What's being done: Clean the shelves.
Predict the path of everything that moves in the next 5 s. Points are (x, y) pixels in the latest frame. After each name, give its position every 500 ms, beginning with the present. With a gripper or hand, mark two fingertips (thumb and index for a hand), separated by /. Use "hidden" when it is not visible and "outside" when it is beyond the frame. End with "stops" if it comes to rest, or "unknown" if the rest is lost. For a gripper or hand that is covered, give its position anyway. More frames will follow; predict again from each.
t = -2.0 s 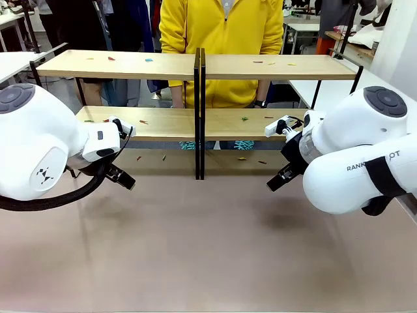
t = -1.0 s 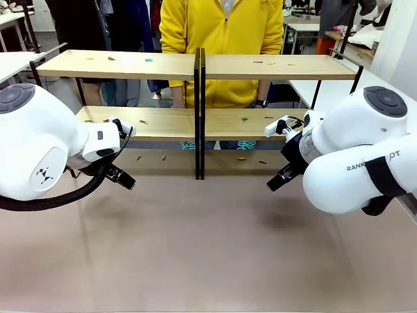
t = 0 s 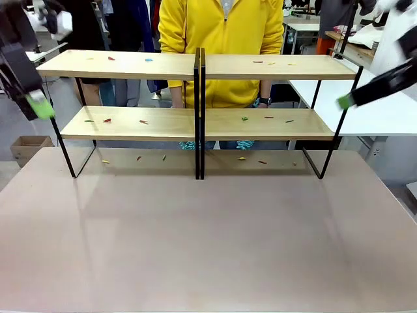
turquoise microfiber duster: (246, 129) (243, 127) (229, 106) (229, 26) (244, 4) (251, 1) (258, 2) (266, 11) (269, 22) stops
hand on the right: (252, 120)/(255, 128) (251, 116)/(254, 125) (242, 88)/(246, 99) (231, 16)/(226, 26) outside (251, 0)/(257, 0) (246, 2)/(249, 5) (243, 8)/(243, 15) (241, 13)/(240, 22) (242, 11)/(240, 21) (242, 9)/(240, 19)
robot's left gripper: (52, 124)/(41, 122) (46, 103)/(38, 111) (48, 111)/(39, 116) (50, 107)/(41, 108) (54, 87)/(33, 81) (62, 28)/(35, 34) (64, 16)/(30, 24) (79, 22)/(38, 28) (100, 34)/(57, 34) (107, 37)/(64, 36) (108, 37)/(66, 36)
robot's right gripper: (366, 94)/(335, 107) (382, 80)/(348, 94) (378, 83)/(345, 98) (381, 76)/(347, 91) (415, 15)/(374, 35) (404, 27)/(364, 51) (376, 51)/(341, 71) (370, 55)/(336, 74) (369, 58)/(336, 76) (371, 59)/(337, 76) (365, 62)/(332, 82)

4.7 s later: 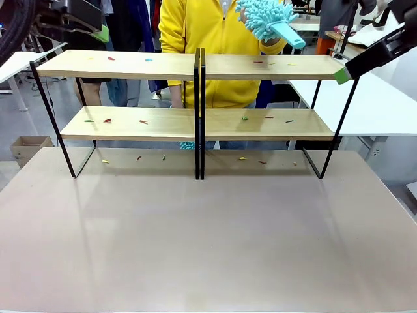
robot's right gripper: (370, 59)/(337, 77) (360, 65)/(326, 82) (359, 30)/(317, 45) (358, 18)/(314, 36) (357, 15)/(313, 32) (357, 18)/(313, 34) (333, 46)/(306, 30) (326, 49)/(302, 25) (294, 46)/(281, 11) (288, 41)/(278, 14) (283, 35)/(277, 17)

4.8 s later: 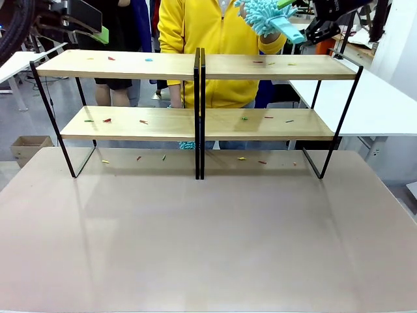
turquoise microfiber duster: (268, 18) (268, 16) (267, 20) (287, 10) hidden hidden hidden hidden hidden hidden (399, 86)
turquoise microfiber duster: (184, 128) (184, 128) (186, 129) (193, 131) (188, 136) hidden hidden hidden (209, 101) (195, 67) (180, 33)
hand on the left: (182, 120)/(178, 127) (182, 121)/(179, 127) (185, 122)/(181, 128) (191, 125)/(187, 131) (186, 140)/(181, 146) (184, 146)/(178, 152) (189, 123)/(183, 129) (194, 94)/(188, 100) (196, 65)/(191, 70) (187, 38)/(179, 44) (178, 12)/(167, 18)
hand on the right: (242, 5)/(241, 14) (242, 5)/(241, 13) (235, 10)/(237, 21) (262, 107)/(265, 115) (256, 140)/(260, 146) (250, 146)/(255, 152) (242, 138)/(247, 146) (232, 128)/(236, 136) (228, 121)/(231, 129) (241, 124)/(244, 132) (255, 128)/(258, 136)
robot's right gripper: (282, 33)/(278, 22) (280, 29)/(278, 25) (278, 34)/(276, 29) (298, 22)/(297, 17) outside outside outside outside outside outside outside

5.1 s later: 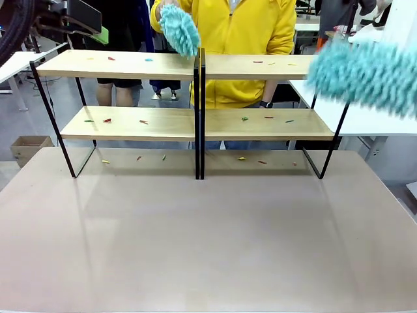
turquoise microfiber duster: (399, 86) (392, 110) (386, 134) (357, 127) (342, 120) (328, 120) (318, 125) (300, 128) (287, 133) (326, 174) (358, 173)
turquoise microfiber duster: (177, 26) (146, 24) (114, 22) (84, 31) (43, 56) (79, 44) (138, 17) (169, 127) hidden hidden (179, 119)
light blue paper scrap: (149, 60) hidden hidden hidden hidden (46, 229) stops
red paper scrap: (111, 59) (111, 59) (111, 59) (86, 63) hidden (72, 201) stops
thin yellow paper scrap: (90, 59) (90, 59) (90, 59) hidden hidden (51, 222) stops
green paper scrap: (245, 119) (245, 119) (245, 119) (245, 119) (245, 119) (245, 119) (245, 119) (245, 119) (222, 125) (208, 194) (208, 194)
dark pink paper scrap: (268, 117) (268, 117) (268, 117) (268, 117) (268, 117) (268, 117) (268, 117) hidden (229, 127) (222, 199) (223, 201)
thin blue paper scrap: (289, 121) hidden hidden hidden (289, 121) (289, 121) hidden hidden hidden (224, 219) (223, 221)
hand on the left: (176, 7)/(165, 13) outside outside outside outside (64, 20)/(57, 23) (106, 14)/(102, 23) (160, 112)/(156, 119) (169, 144)/(164, 151) (172, 139)/(168, 147) (176, 105)/(171, 111)
hand on the right: (257, 128)/(261, 136) (255, 128)/(259, 136) (253, 127)/(256, 135) (251, 126)/(254, 133) (248, 122)/(251, 130) (244, 123)/(248, 131) (242, 125)/(245, 133) (242, 135)/(244, 143) (248, 144)/(253, 151) (249, 142)/(253, 149) (252, 132)/(255, 140)
robot's right gripper: outside outside outside (408, 138)/(406, 135) (372, 134)/(369, 131) (347, 133)/(344, 132) (339, 142)/(336, 140) (325, 142)/(322, 140) (316, 150)/(313, 148) (385, 172)/(384, 171) outside

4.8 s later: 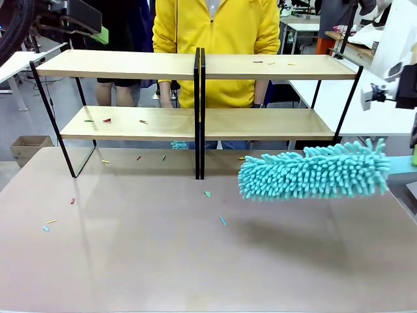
turquoise microfiber duster: (349, 170) (373, 178) hidden hidden hidden hidden hidden (388, 16) (368, 128) (304, 143) (246, 156)
turquoise microfiber duster: (175, 128) (186, 104) (208, 116) (218, 133) (244, 137) (273, 139) (293, 138) (299, 135) (281, 128) (255, 132) (248, 136)
yellow paper scrap: (242, 158) (242, 158) (242, 158) (242, 158) hidden hidden hidden hidden hidden hidden (307, 158)
thin red paper scrap: hidden (262, 162) (262, 162) (262, 162) hidden hidden hidden hidden hidden hidden (326, 170)
hand on the left: (173, 114)/(169, 121) (179, 91)/(174, 96) (205, 95)/(201, 98) (227, 104)/(221, 110) (246, 106)/(241, 112) (265, 106)/(261, 113) (279, 105)/(275, 112) (281, 100)/(277, 109) (265, 95)/(260, 102) (244, 102)/(239, 108) (241, 105)/(236, 112)
hand on the right: (249, 134)/(251, 142) (257, 128)/(260, 136) (260, 124)/(263, 132) (263, 121)/(266, 129) (263, 121)/(266, 128) (263, 121)/(266, 128) (263, 121)/(267, 128) (264, 121)/(267, 128) (266, 123)/(269, 130) (267, 124)/(271, 132) (269, 125)/(272, 133)
robot's right gripper: outside outside outside outside outside outside outside outside outside outside (261, 140)/(259, 140)

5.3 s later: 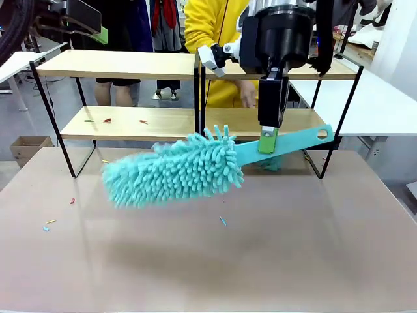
turquoise microfiber duster: (216, 161) (197, 156) (172, 137) (169, 122) (160, 119) (149, 119) (137, 119) (123, 123) (114, 127) (123, 146) (141, 129)
turquoise microfiber duster: (263, 138) (296, 132) (268, 111) (223, 126) hidden hidden hidden (213, 130) (236, 127) (236, 57) hidden
thin green paper scrap: (89, 121) (89, 121) (89, 121) (89, 121) (89, 120) (89, 120) (90, 120) hidden hidden (80, 182) (81, 183)
red paper scrap: (107, 121) (107, 121) hidden (107, 121) (107, 120) (108, 120) (108, 120) hidden hidden (91, 192) (93, 192)
reddish-brown paper scrap: (143, 122) (143, 122) hidden hidden hidden hidden hidden hidden hidden hidden (93, 172)
hand on the left: (255, 105)/(251, 112) (276, 99)/(274, 108) (252, 97)/(246, 103) (205, 112)/(199, 118) (194, 123)/(190, 130) (194, 133)/(190, 139) (194, 142)/(191, 149) (201, 112)/(197, 119) (216, 101)/(212, 108) (225, 51)/(218, 57) outside
hand on the right: (270, 125)/(273, 133) (270, 125)/(273, 133) (270, 126)/(274, 134) (268, 136)/(271, 142) (266, 140)/(268, 145) (265, 141)/(265, 147) (263, 143)/(263, 149) (264, 133)/(263, 140) (271, 127)/(274, 134) stops
robot's right gripper: (265, 150)/(264, 151) (243, 151)/(240, 151) (208, 142)/(204, 142) (199, 134)/(195, 133) (185, 121)/(180, 120) (169, 132)/(165, 130) (151, 133)/(147, 131) (136, 137)/(132, 136) (136, 140)/(132, 139) (155, 152)/(151, 152) (190, 130)/(188, 129)

